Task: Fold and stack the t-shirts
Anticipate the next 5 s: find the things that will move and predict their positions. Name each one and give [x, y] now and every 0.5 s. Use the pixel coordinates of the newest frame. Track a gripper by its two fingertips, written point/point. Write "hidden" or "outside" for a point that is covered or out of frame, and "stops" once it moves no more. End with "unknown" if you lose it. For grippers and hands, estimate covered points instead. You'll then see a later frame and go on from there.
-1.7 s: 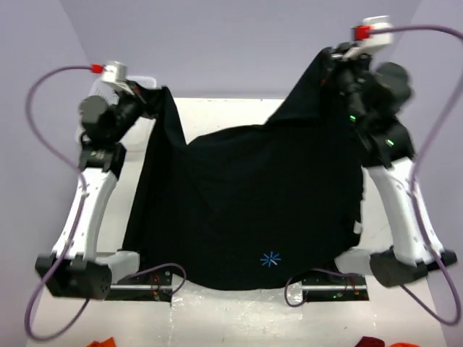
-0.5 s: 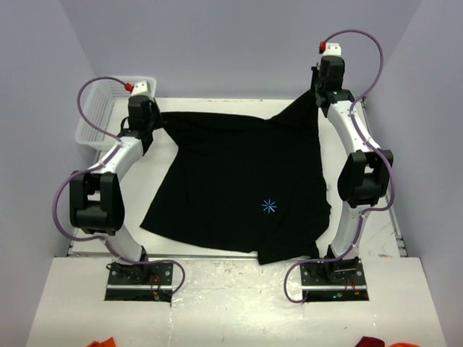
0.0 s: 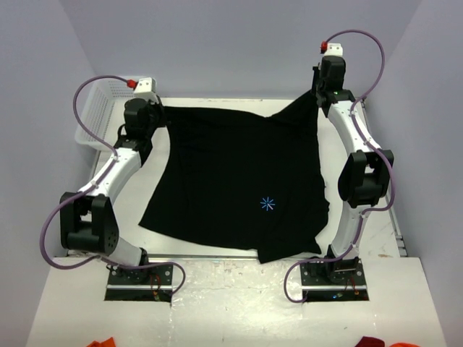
black t-shirt: [245, 179] [254, 169] [263, 159] [280, 137] [270, 130] [268, 128] [263, 119] [257, 105] [260, 115] [264, 127] [262, 113]
robot's left gripper: [167, 109]/[167, 109] [178, 127]/[178, 127] [167, 108]/[167, 108] [162, 108]/[162, 108] [140, 83]/[140, 83] [111, 72]/[111, 72] [120, 47]/[120, 47] [127, 32]/[127, 32] [100, 27]/[100, 27] [96, 24]/[96, 24] [145, 21]/[145, 21]
robot's right gripper: [321, 84]/[321, 84] [320, 85]/[320, 85] [337, 82]/[337, 82] [398, 37]/[398, 37] [398, 43]/[398, 43] [454, 45]/[454, 45] outside outside outside outside outside

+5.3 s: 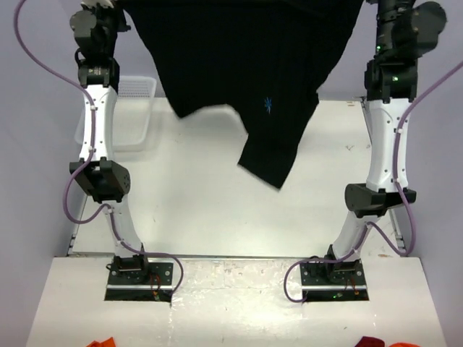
black t-shirt: [249, 67] [260, 48] [249, 127] [245, 174] [245, 176] [245, 128] [247, 91] [249, 109] [239, 136] [258, 69] [264, 94]
robot's left gripper: outside [122, 24]/[122, 24] [147, 131]/[147, 131] [149, 171]/[149, 171] [145, 156]/[145, 156] [148, 72]/[148, 72] [120, 21]/[120, 21] [83, 19]/[83, 19] [136, 17]/[136, 17] outside [163, 114]/[163, 114]
robot's right gripper: outside outside [336, 129]/[336, 129] [337, 175]/[337, 175] [333, 161]/[333, 161] [330, 43]/[330, 43] [353, 6]/[353, 6] outside outside outside [312, 96]/[312, 96]

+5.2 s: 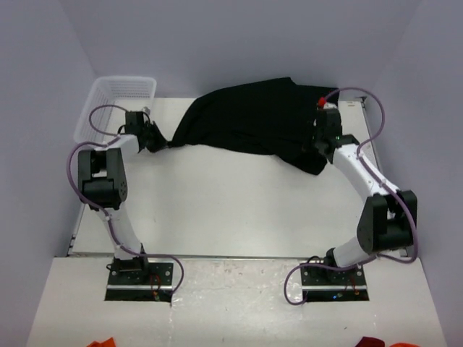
black t-shirt: [262, 120] [268, 141] [266, 145] [265, 151] [265, 151] [265, 150] [266, 148] [265, 147] stops
robot's left gripper: [170, 144]/[170, 144] [164, 147]/[164, 147] [165, 149]/[165, 149] [161, 159]/[161, 159] [164, 157]/[164, 157] [181, 146]/[181, 146] [182, 139]/[182, 139] [182, 134]/[182, 134] stops
robot's right gripper: [306, 144]/[306, 144] [327, 162]/[327, 162] [334, 167]/[334, 167] [325, 195]/[325, 195] [335, 198]/[335, 198] [337, 185]/[337, 185] [342, 175]/[342, 175] [341, 166]/[341, 166] [341, 161]/[341, 161] [342, 156]/[342, 156] [335, 147]/[335, 147]

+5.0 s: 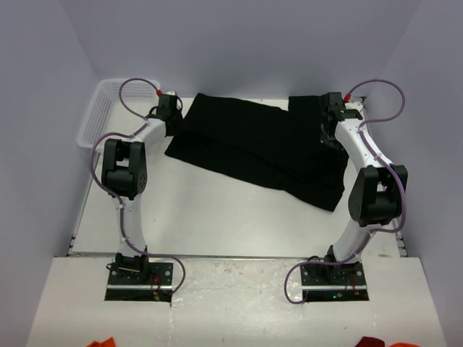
black t-shirt: [263, 145] [263, 145] [263, 145] [263, 145] [263, 145] [252, 147] [236, 154] stops
robot's left gripper: [182, 131]/[182, 131] [172, 132]/[190, 128] [176, 95]/[181, 95] [197, 139]/[197, 139] [193, 142]/[193, 142] [178, 152]/[178, 152] [157, 173]/[157, 173] [156, 167]/[156, 167] [168, 159]/[168, 159] [171, 161]/[171, 161] [174, 172]/[174, 172]
robot's right gripper: [335, 147]/[335, 147] [332, 136]/[335, 137] [325, 120]/[336, 124] [312, 156]/[312, 156] [311, 156]/[311, 156] [308, 156]/[308, 156] [303, 172]/[306, 173] [290, 180]/[298, 182] [270, 183]/[277, 184] [272, 179]/[280, 180] [275, 183]/[281, 184]

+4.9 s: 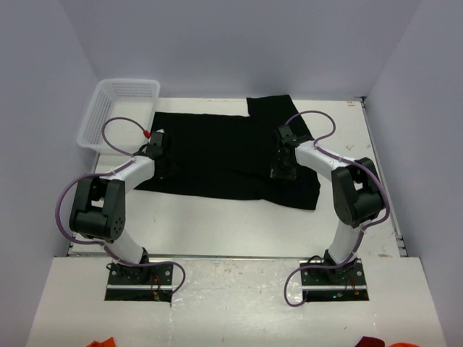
robot's left gripper: [173, 172]/[173, 172] [174, 172]/[174, 172] [174, 174]/[174, 174] [174, 174]/[174, 174] [181, 174]/[181, 174] [201, 159]/[201, 159] [200, 161]/[200, 161] [206, 176]/[206, 176] [206, 175]/[206, 175] [207, 175]/[207, 175] [202, 160]/[202, 160]
robot's right gripper: [274, 181]/[282, 182] [277, 182]/[279, 182] [279, 172]/[279, 172] [271, 140]/[271, 140] [282, 156]/[300, 158] [299, 193]/[314, 202] [298, 197]/[308, 204] [308, 201]/[308, 201] [321, 203]/[321, 203] [323, 199]/[329, 204] [317, 172]/[318, 173]

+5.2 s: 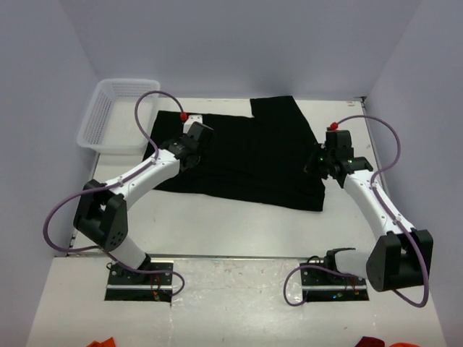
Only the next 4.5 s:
black t-shirt: [237, 155] [237, 155] [237, 155] [236, 156] [233, 161] [239, 170] [244, 180] [240, 189] [234, 197] [233, 203]
robot's left gripper: [194, 159]/[194, 159] [192, 168]/[192, 168] [197, 170]/[197, 170] [196, 173]/[196, 173] [192, 183]/[192, 183] [194, 184]/[194, 184] [204, 198]/[204, 198] [201, 219]/[201, 219] [194, 229]/[194, 229] [186, 224]/[186, 224]
robot's right gripper: [301, 170]/[301, 170] [269, 167]/[269, 167] [262, 180]/[262, 180] [263, 187]/[263, 187] [263, 192]/[263, 192] [264, 204]/[264, 204] [273, 215]/[273, 215] [267, 221]/[267, 221] [266, 233]/[266, 233] [274, 245]/[274, 245]

